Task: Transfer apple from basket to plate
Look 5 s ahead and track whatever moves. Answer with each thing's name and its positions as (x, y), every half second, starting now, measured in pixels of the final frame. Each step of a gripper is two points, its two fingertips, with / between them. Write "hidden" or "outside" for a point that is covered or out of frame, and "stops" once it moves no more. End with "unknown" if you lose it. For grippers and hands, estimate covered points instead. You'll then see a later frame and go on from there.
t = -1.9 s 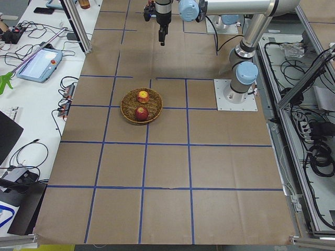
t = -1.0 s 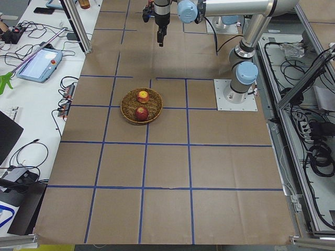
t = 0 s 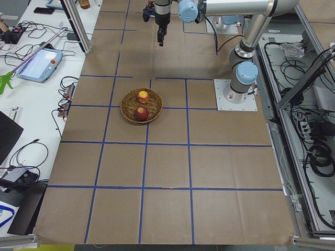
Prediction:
red-yellow apple: (143, 97) (143, 97) (143, 97) (143, 97) (143, 97) (143, 97) (143, 97) (143, 97) (143, 97) (143, 97) (146, 78)
robot's left gripper: (162, 46)/(165, 36) (162, 46)/(165, 36) (162, 46)/(165, 35) (162, 46)/(165, 35) (162, 46)/(165, 36) (160, 50)/(163, 40) (146, 78)/(151, 67) (140, 93)/(145, 82) (141, 101)/(145, 90) (142, 102)/(145, 93) (143, 86)/(145, 79)

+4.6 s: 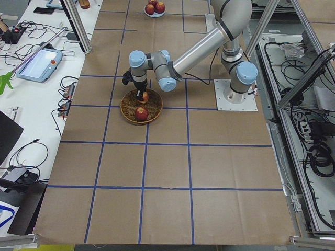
red-yellow apple: (143, 97) (147, 71) (152, 51) (155, 46) (156, 47) (155, 48) stops
robot's left gripper: (141, 100)/(144, 93) (145, 76)/(147, 70) (153, 49)/(154, 44) (156, 47)/(157, 41) (155, 49)/(156, 44) (154, 52)/(155, 47) (153, 51)/(155, 44) (150, 47)/(152, 38) (159, 43)/(161, 33) (167, 32)/(169, 20) (172, 40)/(173, 28)
robot's right gripper: outside outside outside outside outside outside outside outside (156, 5)/outside (153, 28)/(153, 20) (151, 47)/(151, 39)

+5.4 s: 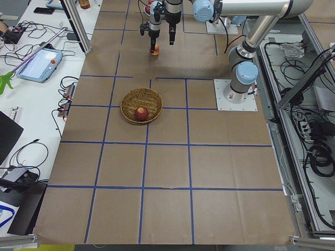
red-yellow apple: (154, 50) (154, 49) hidden hidden hidden hidden (153, 3) stops
robot's right gripper: (153, 53)/(153, 45) (156, 55)/(156, 48) (152, 48)/(152, 43) (148, 21)/(149, 16) (150, 0)/outside outside (155, 1)/outside (155, 3)/outside outside outside outside

